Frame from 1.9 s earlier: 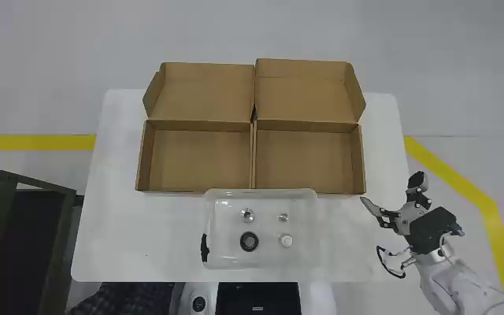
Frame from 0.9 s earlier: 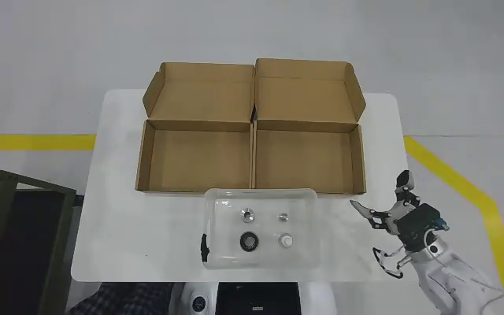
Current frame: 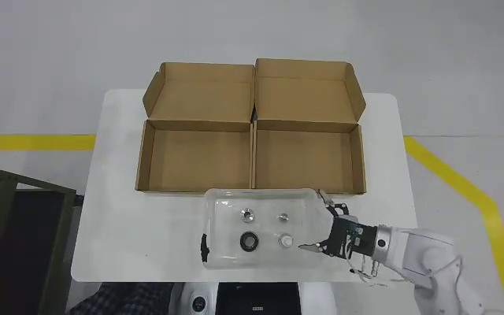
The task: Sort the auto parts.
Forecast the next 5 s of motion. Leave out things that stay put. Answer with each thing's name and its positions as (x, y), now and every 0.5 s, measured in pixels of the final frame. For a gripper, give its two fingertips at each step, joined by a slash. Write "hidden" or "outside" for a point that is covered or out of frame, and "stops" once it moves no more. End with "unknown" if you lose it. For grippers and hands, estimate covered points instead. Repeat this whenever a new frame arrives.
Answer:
white plastic bottle: (285, 240) (285, 240) (285, 240) (285, 240) (285, 240) (288, 229) (295, 186) (305, 161) (310, 152) (301, 153) (290, 148)
robot's right gripper: (299, 249)/(315, 192) (286, 260)/(296, 203) (283, 258)/(292, 205) (280, 253)/(285, 220) (278, 248)/(280, 231) (276, 241)/(279, 222) (283, 194)/(291, 176) (302, 157)/(311, 144) (302, 153)/(311, 141) (301, 154)/(310, 142) (279, 146)/(290, 136)

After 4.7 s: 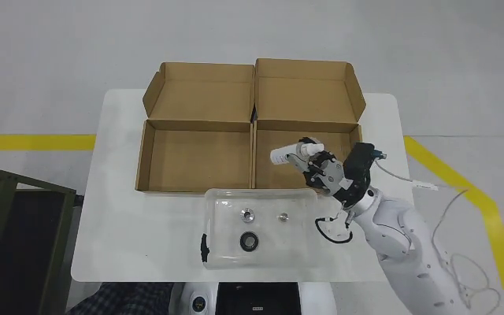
white plastic bottle: (296, 154) (286, 144) (278, 139) (274, 141) stops
robot's right gripper: (288, 154)/(298, 142) (274, 143)/(284, 133) (268, 140)/(278, 131) (266, 141)/(277, 132) (255, 154)/(290, 122) (252, 207)/(281, 159) (259, 250)/(276, 195) (266, 247)/(283, 196) (271, 240)/(284, 202) (275, 224)/(281, 208) (274, 217)/(277, 211)

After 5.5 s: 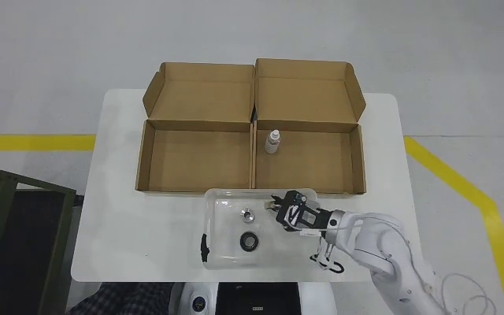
small vial with silver cap: (272, 206) (276, 164) (283, 145) (286, 143) (288, 146) (300, 147) (298, 149) hidden hidden hidden hidden
robot's right gripper: (267, 207)/(271, 200) (273, 164)/(277, 158) (283, 146)/(287, 140) (288, 143)/(292, 136) (285, 149)/(289, 142) (300, 148)/(305, 143) (290, 150)/(294, 146) (286, 149)/(290, 144) (282, 151)/(289, 143) (272, 164)/(304, 128) (256, 200)/(285, 152)

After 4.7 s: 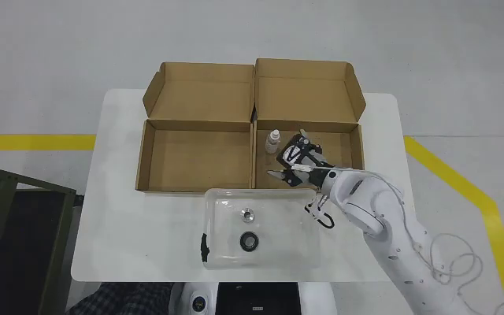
silver metal bushing: (247, 215) (247, 215) (247, 215) (247, 215) (247, 215) hidden hidden hidden (238, 211) (238, 195) (246, 179)
robot's right gripper: (267, 175)/(299, 134) (248, 216)/(273, 163) (235, 241)/(249, 186) (239, 232)/(247, 197) (241, 226)/(248, 198) (240, 227)/(246, 200) (241, 225)/(246, 203) (241, 223)/(244, 208) (234, 221)/(237, 205) (230, 202)/(235, 186) (236, 187)/(242, 170)

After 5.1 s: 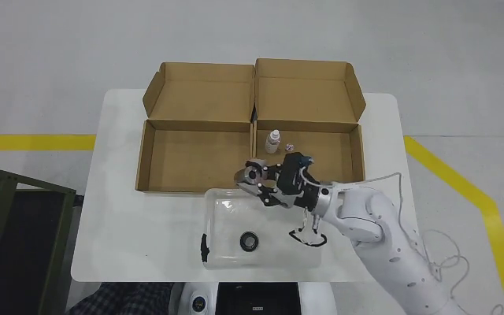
silver metal bushing: (247, 176) (259, 171) (254, 167) (242, 155) (235, 145) (229, 142) hidden hidden hidden (232, 146) (232, 146)
robot's right gripper: (238, 184)/(245, 167) (252, 177)/(260, 160) (247, 178)/(254, 161) (232, 161)/(240, 147) (226, 148)/(235, 136) (225, 143)/(234, 132) (225, 147)/(233, 137) (223, 150)/(232, 137) (213, 151)/(227, 131) (209, 173)/(224, 144) (225, 208)/(237, 173)

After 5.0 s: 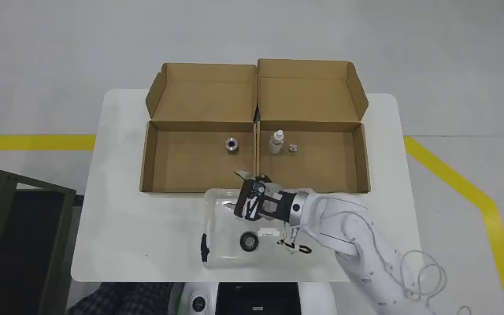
black cylindrical sleeve: (249, 241) (249, 241) (249, 241) (249, 241) (247, 241) (244, 239) (237, 233) (228, 220) (232, 197) (240, 187) (238, 178)
robot's right gripper: (225, 208)/(237, 173) (242, 245)/(246, 206) (246, 258)/(245, 219) (248, 258)/(246, 220) (245, 260)/(242, 224) (240, 253)/(239, 231) (234, 246)/(234, 222) (224, 233)/(226, 208) (226, 210)/(231, 184) (234, 200)/(240, 174) (231, 190)/(237, 166)

